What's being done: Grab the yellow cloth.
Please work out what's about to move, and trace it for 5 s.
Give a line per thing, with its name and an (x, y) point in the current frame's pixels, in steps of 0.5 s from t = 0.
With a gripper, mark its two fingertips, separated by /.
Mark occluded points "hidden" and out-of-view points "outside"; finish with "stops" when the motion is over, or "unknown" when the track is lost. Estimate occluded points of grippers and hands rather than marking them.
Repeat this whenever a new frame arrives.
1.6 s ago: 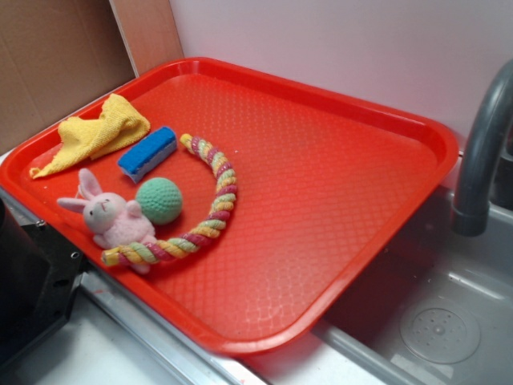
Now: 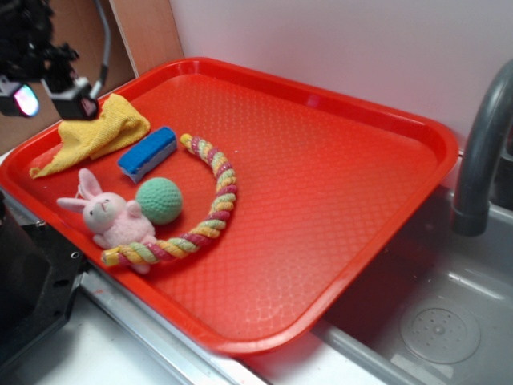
yellow cloth: (96, 135) (99, 134) (102, 134) (105, 133) (110, 139) (106, 117) (102, 91) (104, 96) (98, 127) (115, 135) (117, 134)
robot's right gripper: (37, 115)/(86, 117) (55, 141)/(74, 165) (89, 144)/(102, 174) (96, 149)/(109, 171) (110, 155)/(116, 166) (106, 112)/(111, 120) (94, 38)/(101, 44) (82, 71)/(89, 77) (72, 118)/(81, 127) (90, 118)/(109, 140) (89, 130)/(110, 155)

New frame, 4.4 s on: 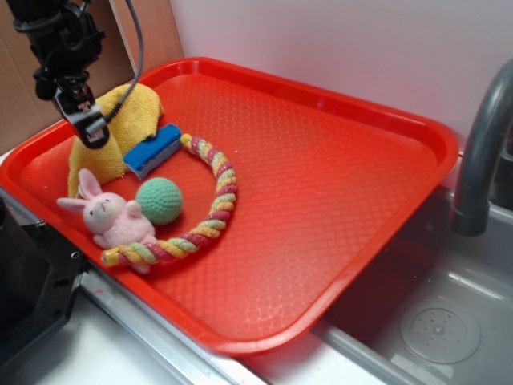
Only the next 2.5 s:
yellow cloth: (115, 135) (117, 134) (117, 133) (112, 132) (100, 128) (105, 60)
blue sponge: (153, 151) (153, 151) (153, 152) (149, 157) (128, 177) (140, 124)
robot's right gripper: (87, 116)/(103, 136) (91, 128)/(113, 153) (88, 140)/(103, 156) (87, 144)/(94, 151) (59, 94)/(67, 101) outside

